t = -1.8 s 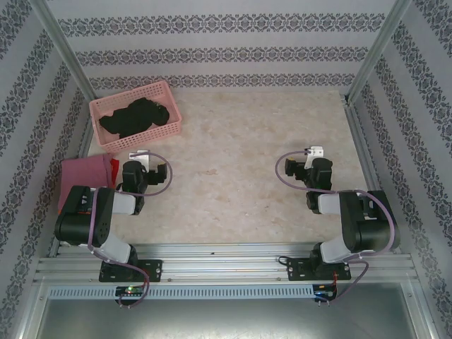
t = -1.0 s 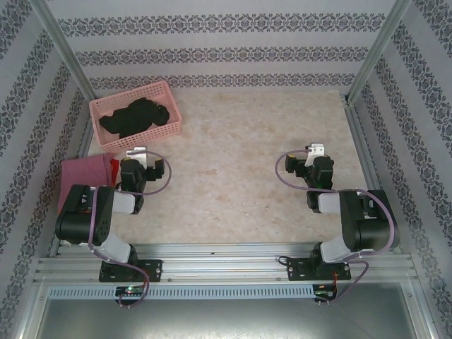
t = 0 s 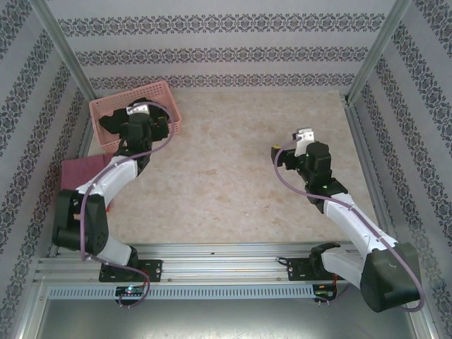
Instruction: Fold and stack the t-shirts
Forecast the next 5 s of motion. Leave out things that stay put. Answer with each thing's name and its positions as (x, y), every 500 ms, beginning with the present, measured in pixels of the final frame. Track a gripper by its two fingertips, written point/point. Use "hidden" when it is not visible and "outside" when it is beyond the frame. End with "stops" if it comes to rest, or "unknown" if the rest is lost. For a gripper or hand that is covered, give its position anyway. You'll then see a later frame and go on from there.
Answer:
black t-shirt: (135, 117) (135, 117) (135, 117) (135, 114) (136, 111) (136, 109) (136, 109) (136, 109) (136, 108) (129, 89) (176, 85)
robot's left gripper: (133, 124)/(159, 120) (153, 117)/(176, 110) (172, 117)/(182, 115) (176, 115)/(178, 115) (175, 114)/(176, 113) (159, 111)/(174, 109) (123, 105)/(146, 98) (125, 120)/(143, 112) (134, 105)/(134, 105) (119, 50)/(119, 50) (193, 41)/(193, 41)
robot's right gripper: (276, 146)/(302, 142) (245, 151)/(269, 142) (240, 157)/(262, 147) (238, 158)/(261, 148) (235, 157)/(257, 147) (232, 154)/(254, 144) (229, 155)/(251, 145) (229, 156)/(251, 147) (229, 157)/(251, 147) (226, 156)/(248, 147) (228, 150)/(251, 147)

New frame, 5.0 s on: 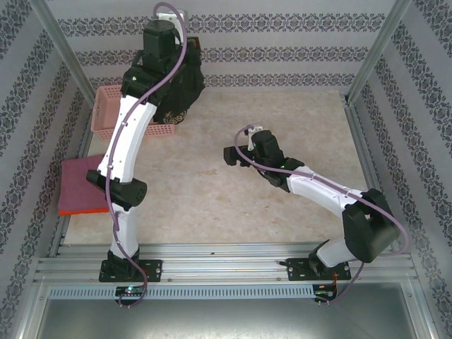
black t-shirt: (176, 85) (203, 98) (217, 140) (220, 148) (221, 149) (239, 151) (261, 154) (281, 157) stops
pink plastic basket: (135, 110) (149, 117) (149, 117) (150, 117) (150, 117) (150, 117) (150, 117) (150, 117) (150, 117) (141, 115) (138, 113)
robot's left gripper: (194, 41)/(194, 41) (220, 41)/(223, 42) (199, 84)/(226, 85) (125, 138)/(149, 123) (127, 155)/(148, 139) (139, 151)/(157, 134) (156, 128)/(177, 115) (186, 121)/(208, 113) (195, 123)/(213, 117) (183, 124)/(202, 118) (177, 122)/(197, 116)
robot's right gripper: (228, 150)/(251, 147) (250, 149)/(273, 153) (246, 150)/(269, 152) (195, 146)/(214, 137) (201, 141)/(201, 141) (227, 108)/(227, 108) (287, 118)/(287, 117) (311, 134)/(312, 134) (300, 136)/(300, 136) (296, 137)/(296, 137) (295, 134)/(295, 134)

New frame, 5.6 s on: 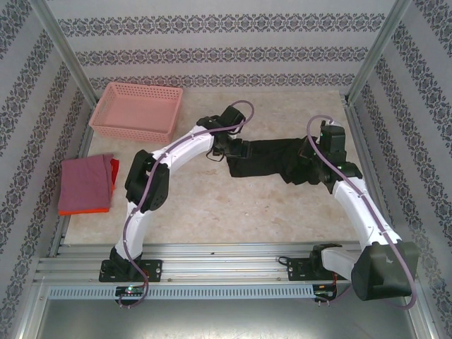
black t-shirt: (280, 158) (280, 158) (280, 158) (280, 137) (275, 127) (264, 129) (246, 160) (247, 165) (247, 168) (247, 161) (248, 152)
robot's left gripper: (226, 153)/(245, 154) (235, 155)/(248, 157) (245, 156)/(246, 156) (225, 100)/(225, 100) (205, 87)/(205, 87) (195, 73)/(196, 73) (167, 166)/(192, 162) (178, 164)/(197, 153) (191, 157)/(197, 154) (195, 154)/(196, 154) (191, 149)/(191, 149)
robot's right gripper: (309, 141)/(309, 141) (308, 143)/(308, 144) (306, 145)/(306, 145) (330, 107)/(330, 107) (334, 103)/(334, 103) (318, 68)/(319, 68) (299, 134)/(323, 145) (291, 160)/(313, 172) (279, 163)/(292, 171) (276, 139)/(283, 145) (276, 120)/(283, 126)

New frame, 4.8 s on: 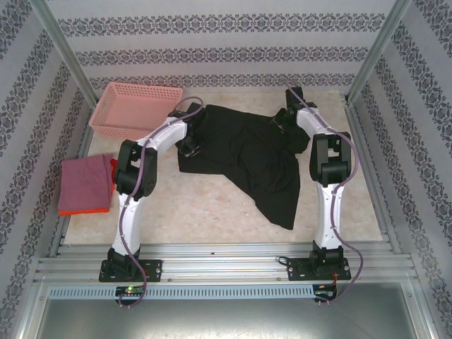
black t-shirt: (248, 153) (248, 151) (244, 160) (244, 160) (244, 160) (244, 160) (244, 160) (246, 147) (247, 133) (251, 137) (251, 148)
robot's left gripper: (194, 153)/(194, 153) (187, 162)/(187, 162) (180, 193)/(180, 193) (173, 198)/(185, 185) (182, 198)/(188, 188) (184, 197)/(186, 194) (185, 194)/(186, 194) (185, 193)/(185, 192) (182, 135)/(182, 135) (170, 110)/(170, 110) (179, 103)/(179, 103)
robot's right gripper: (276, 125)/(282, 130) (277, 129)/(287, 136) (286, 152)/(301, 161) (287, 184)/(303, 195) (286, 188)/(300, 197) (286, 192)/(300, 201) (283, 207)/(297, 216) (289, 210)/(289, 211) (311, 144)/(311, 144) (341, 117)/(341, 117) (330, 102)/(330, 102)

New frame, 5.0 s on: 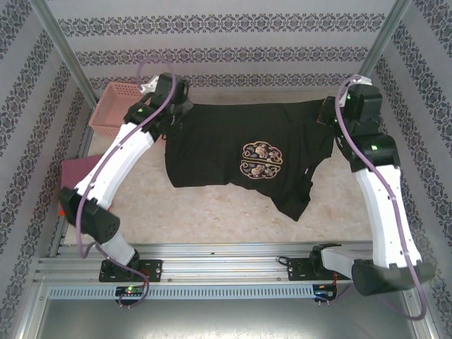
black t-shirt: (251, 148) (258, 117) (267, 76) (257, 112) (248, 147) (243, 161) (241, 162) (239, 164) (238, 163) (240, 157) (241, 152)
robot's left gripper: (178, 103)/(178, 103) (188, 58)/(188, 58) (184, 54)/(184, 54) (181, 169)/(181, 168) (176, 184)/(176, 184) (178, 168)/(178, 168) (173, 180)/(173, 180) (164, 168)/(184, 157) (189, 148)/(203, 142) (189, 143)/(203, 137) (188, 141)/(205, 134)
robot's right gripper: (330, 102)/(331, 102) (324, 55)/(325, 55) (342, 57)/(342, 57) (305, 179)/(305, 179) (294, 210)/(294, 210) (296, 204)/(296, 204) (294, 207)/(294, 208) (288, 182)/(300, 191) (283, 155)/(289, 159) (283, 132)/(288, 136) (278, 111)/(286, 117)

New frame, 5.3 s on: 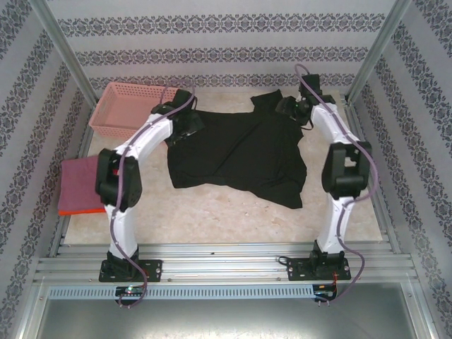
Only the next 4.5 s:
robot's left gripper: (175, 140)/(196, 128) (175, 172)/(186, 160) (179, 175)/(186, 167) (181, 176)/(182, 174) (177, 182)/(177, 182) (173, 193)/(173, 193) (173, 192)/(173, 192) (173, 191)/(173, 191) (173, 179)/(173, 179) (173, 169)/(173, 169)
robot's right gripper: (281, 110)/(292, 117) (273, 147)/(286, 153) (274, 147)/(287, 154) (277, 147)/(290, 154) (286, 169)/(300, 177) (286, 199)/(298, 208) (287, 197)/(287, 197) (287, 212)/(287, 212) (288, 199)/(288, 199) (289, 170)/(289, 170)

